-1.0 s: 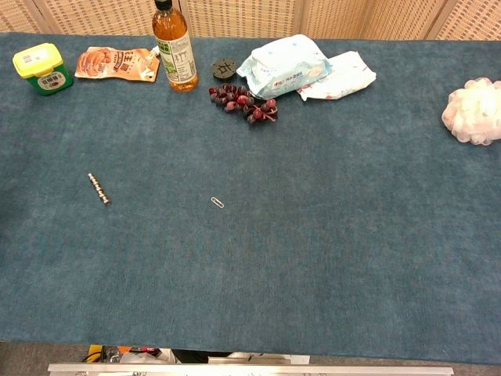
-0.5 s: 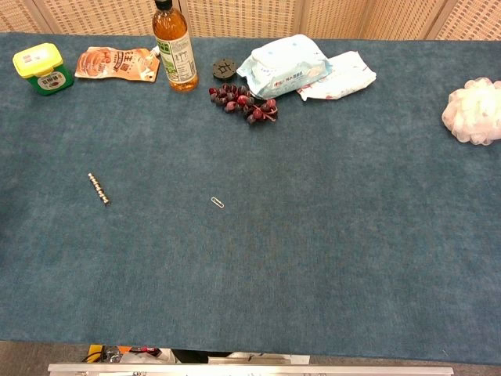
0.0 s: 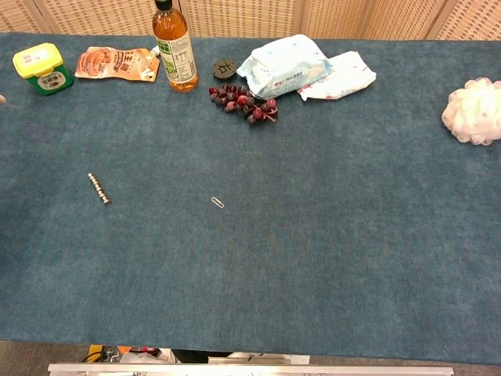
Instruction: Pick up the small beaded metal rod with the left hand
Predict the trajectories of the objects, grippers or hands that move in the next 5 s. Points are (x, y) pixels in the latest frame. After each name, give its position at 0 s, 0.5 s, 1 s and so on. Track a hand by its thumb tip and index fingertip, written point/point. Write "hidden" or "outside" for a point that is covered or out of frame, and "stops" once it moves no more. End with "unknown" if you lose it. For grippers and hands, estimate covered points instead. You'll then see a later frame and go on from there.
left robot hand: (0, 162)/(5, 100) (40, 174)/(70, 134) (67, 179)/(89, 156) (78, 185)/(95, 167) (83, 188)/(97, 173) (81, 192)/(95, 178) (76, 197)/(87, 183) (84, 195)/(93, 183) (89, 193)/(95, 184) (92, 191)/(95, 184) (93, 182)/(94, 175)

